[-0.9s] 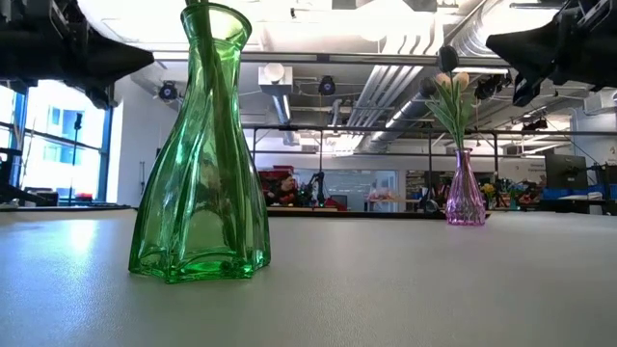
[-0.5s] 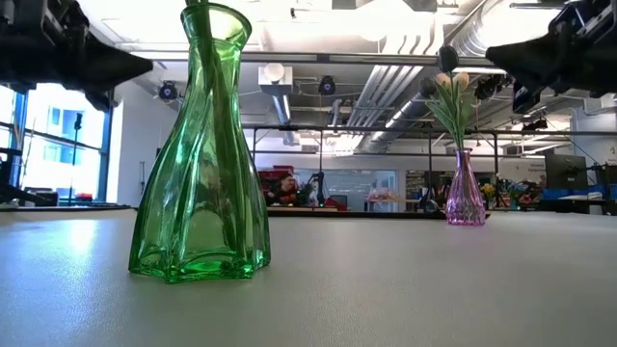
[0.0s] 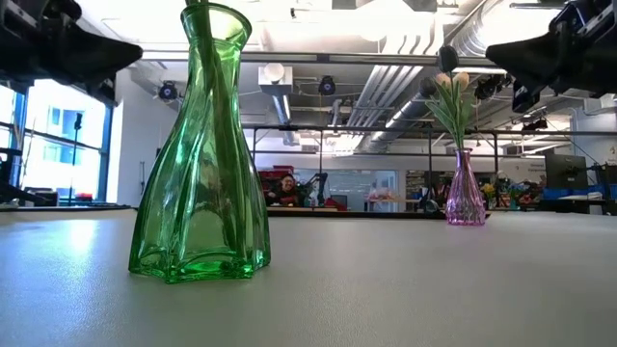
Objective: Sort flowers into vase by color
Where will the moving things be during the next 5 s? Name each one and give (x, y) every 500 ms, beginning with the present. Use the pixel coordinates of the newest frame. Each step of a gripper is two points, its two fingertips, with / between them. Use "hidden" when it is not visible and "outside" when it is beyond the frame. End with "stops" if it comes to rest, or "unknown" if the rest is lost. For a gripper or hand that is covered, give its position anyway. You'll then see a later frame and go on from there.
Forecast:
robot's left gripper: (143, 54)/(143, 54) (146, 64)/(146, 64) (146, 70)/(146, 70) stops
robot's right gripper: (487, 53)/(487, 53) (486, 62)/(486, 62) (488, 85)/(488, 85) (493, 84)/(493, 84) stops

